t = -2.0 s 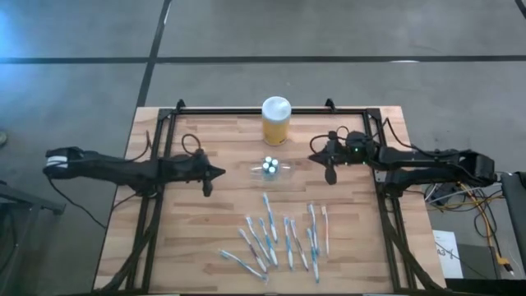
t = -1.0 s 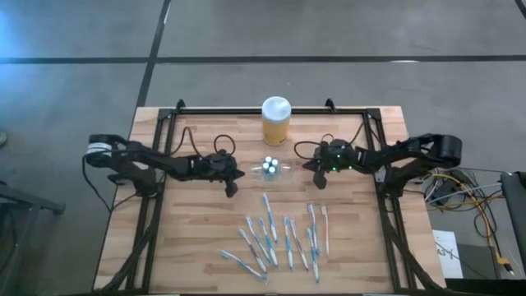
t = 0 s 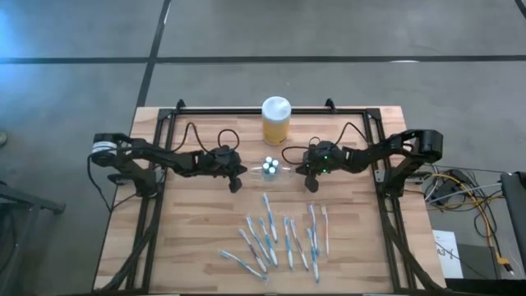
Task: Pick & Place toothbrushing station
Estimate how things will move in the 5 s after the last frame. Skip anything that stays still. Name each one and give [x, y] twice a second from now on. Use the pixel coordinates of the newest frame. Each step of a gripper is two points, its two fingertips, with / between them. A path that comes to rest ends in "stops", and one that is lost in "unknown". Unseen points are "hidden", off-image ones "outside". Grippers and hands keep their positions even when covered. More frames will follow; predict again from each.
robot's left gripper: [251, 169]/[251, 169] [250, 167]/[250, 167] [250, 167]/[250, 167] [250, 168]/[250, 169] [251, 168]/[251, 169] [245, 169]/[246, 170] [230, 166]/[230, 166] [222, 171]/[222, 172] stops
robot's right gripper: [293, 171]/[293, 171] [292, 171]/[292, 171] [291, 169]/[291, 169] [291, 168]/[291, 168] [294, 170]/[294, 170] [298, 171]/[298, 170] [300, 169]/[300, 169] [306, 175]/[306, 175] [333, 199]/[333, 199] [333, 216]/[340, 211] [328, 223]/[335, 217]

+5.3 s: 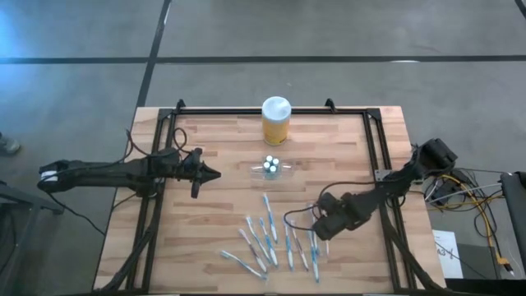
orange and white toothbrush: [326, 230] [329, 229] [334, 214] [339, 198] [343, 186] [343, 186] [343, 186] [318, 170] [297, 162] [288, 160] [286, 161]
robot's right gripper: [322, 221]/[329, 214] [324, 221]/[328, 216] [319, 205]/[319, 205] [314, 187]/[314, 187] [344, 181]/[344, 181] [351, 182]/[350, 182] [347, 175]/[347, 175] [316, 167]/[317, 166] [292, 150]/[293, 149] [285, 148]/[285, 148] [283, 150]/[284, 150]

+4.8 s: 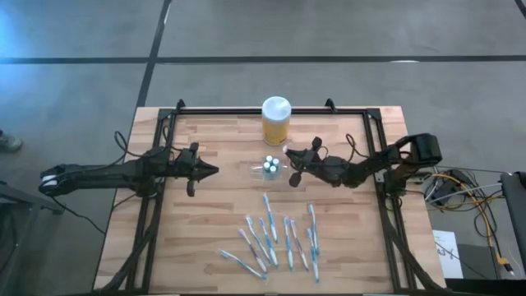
robot's right gripper: [284, 150]/[284, 150] [282, 150]/[283, 149] [282, 150]/[286, 144] [293, 160]/[296, 154] [326, 169]/[327, 165] [332, 176]/[332, 173] [332, 175]/[332, 175] [326, 176]/[326, 176] [322, 195]/[322, 195] [317, 220]/[318, 218] [311, 221]/[316, 212]

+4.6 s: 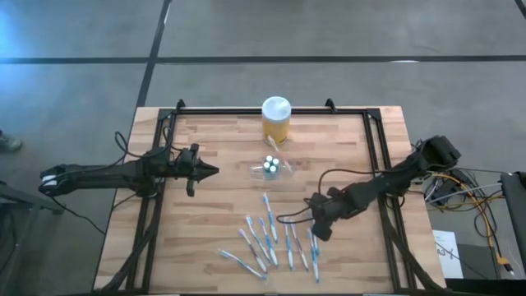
blue and white toothbrush: [314, 229] [315, 229] [315, 223] [315, 210] [315, 196] [326, 183] [336, 181] [341, 177] [341, 175] [338, 172] [326, 167]
robot's right gripper: [316, 220]/[318, 216] [311, 220]/[316, 212] [318, 215]/[321, 210] [316, 208]/[316, 208] [312, 193]/[312, 193] [331, 181]/[331, 181] [344, 175]/[344, 175] [346, 173]/[346, 173] [347, 172]/[347, 172] [345, 169]/[345, 169] [333, 166]/[333, 166]

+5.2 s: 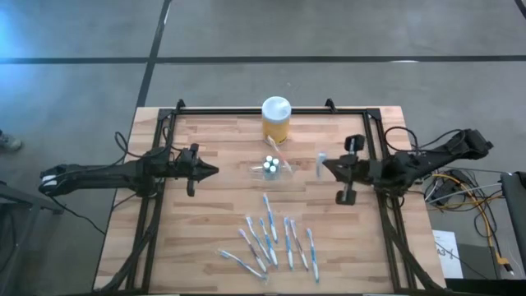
blue and white toothbrush: [319, 165] [300, 160] [281, 155] stops
robot's right gripper: [323, 162]/[323, 161] [299, 152]/[299, 152] [281, 146]/[281, 146] [278, 146]/[278, 146] [279, 151]/[279, 151] [281, 154]/[281, 154] [280, 159]/[280, 159] [285, 155]/[285, 155] [303, 163]/[303, 163] [327, 202]/[327, 201] [317, 235]/[320, 229]

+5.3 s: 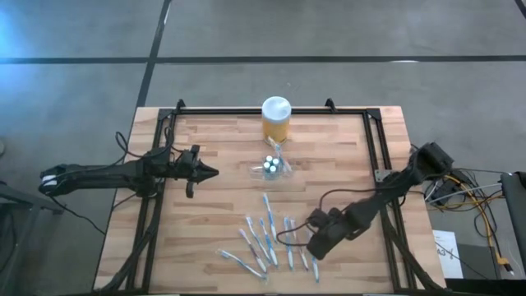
light blue and white toothbrush: [313, 256] [313, 256] [317, 241] [308, 222] [292, 201] [277, 187] [262, 184] [260, 184] [259, 184] [259, 185] [252, 185]
robot's left gripper: [218, 170]/[218, 172] [218, 170]/[218, 172] [218, 171]/[218, 172] [218, 170]/[218, 172] [217, 166]/[217, 168] [222, 171]/[221, 177] [236, 172]/[232, 186] [253, 172]/[251, 187] [262, 172]/[259, 188] [261, 182]/[261, 184] [259, 185]/[259, 187]
robot's right gripper: [311, 244]/[318, 234] [308, 246]/[315, 236] [309, 235]/[311, 232] [307, 223]/[307, 223] [291, 199]/[291, 199] [275, 183]/[275, 183] [260, 181]/[260, 181] [257, 181]/[257, 181] [257, 181]/[257, 181] [257, 181]/[257, 181] [262, 182]/[263, 179]

